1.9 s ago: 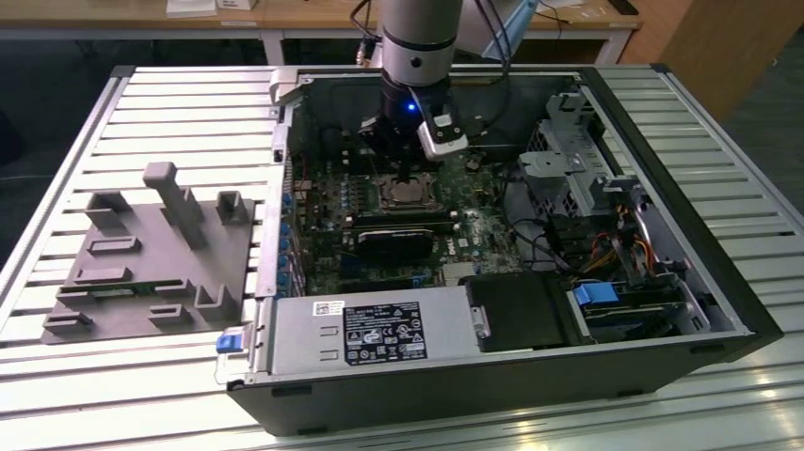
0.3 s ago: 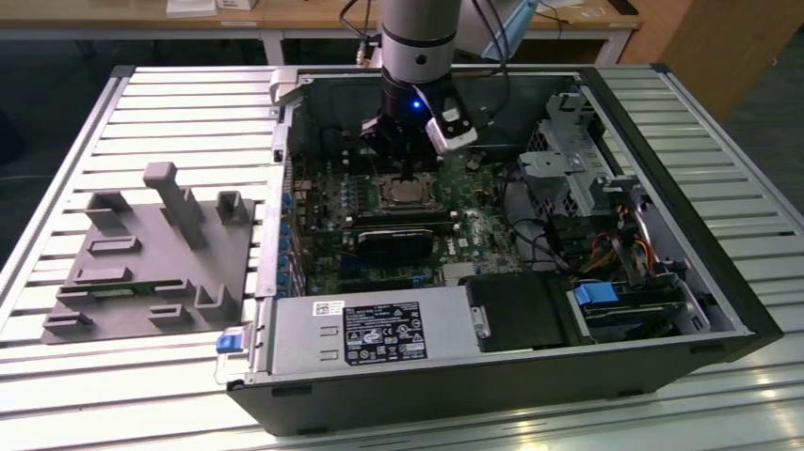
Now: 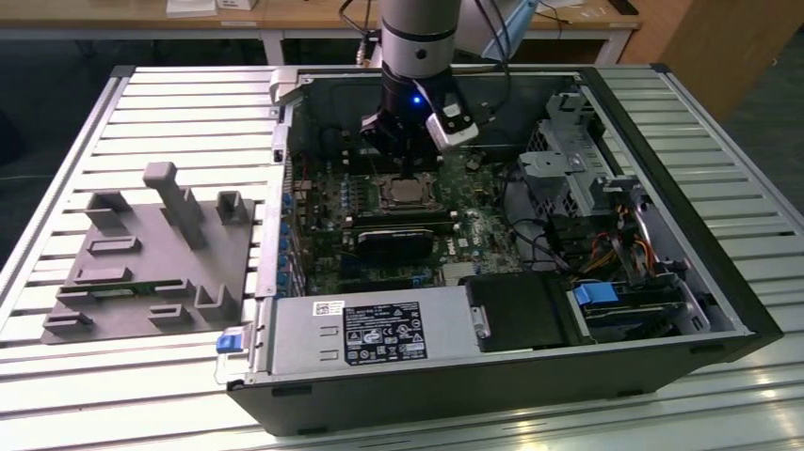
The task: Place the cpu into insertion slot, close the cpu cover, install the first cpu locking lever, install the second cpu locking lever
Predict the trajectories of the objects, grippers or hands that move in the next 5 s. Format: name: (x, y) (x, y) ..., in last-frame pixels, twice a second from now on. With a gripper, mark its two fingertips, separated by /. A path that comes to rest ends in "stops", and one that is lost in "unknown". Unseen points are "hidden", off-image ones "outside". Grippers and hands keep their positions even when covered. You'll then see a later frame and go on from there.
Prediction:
gripper: (408, 179)/(407, 179) (408, 177)/(408, 177) (408, 176)/(408, 176) (408, 176)/(407, 176) (405, 176)/(404, 176) (399, 177)/(398, 177) (392, 177)/(392, 177) (386, 177)/(385, 177) (378, 177)/(378, 177) (373, 178)/(373, 178) (371, 175)/(370, 175)

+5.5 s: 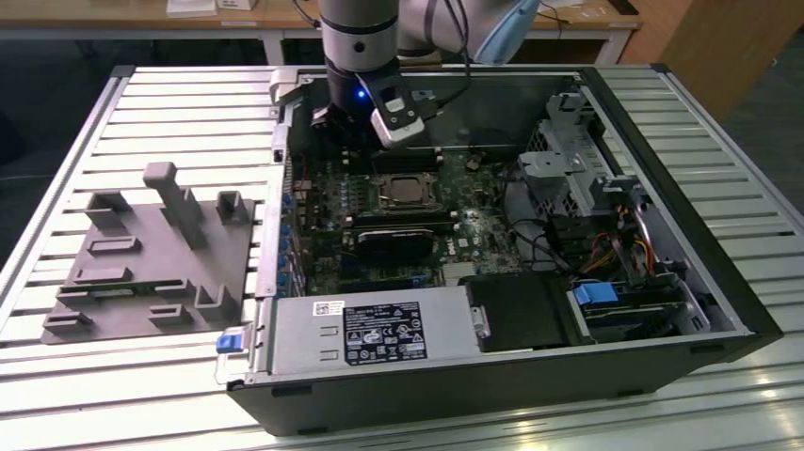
metal cpu locking lever: (373, 167) (373, 167) (373, 167) (373, 167) (373, 166) (374, 165) (374, 164) (377, 161) (384, 161) (397, 165) (400, 165)
gripper: (369, 172)/(369, 172) (366, 169)/(365, 169) (363, 163)/(362, 163) (360, 158)/(360, 158) (359, 156)/(359, 156) (359, 152)/(358, 152) (362, 151)/(361, 151) (367, 151)/(367, 151) (376, 150)/(376, 150) stops

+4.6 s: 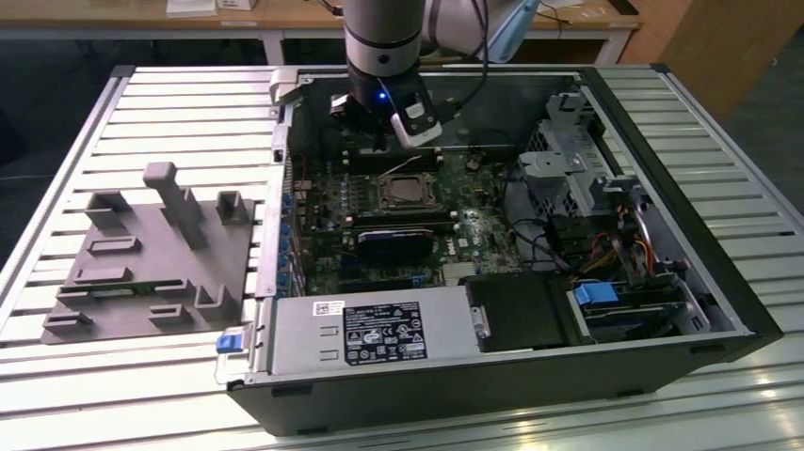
gripper: (382, 150)/(382, 150) (384, 150)/(383, 150) (391, 150)/(390, 150) (396, 150)/(395, 150) (397, 152)/(397, 152) (399, 155)/(399, 155) (401, 159)/(401, 159) stops

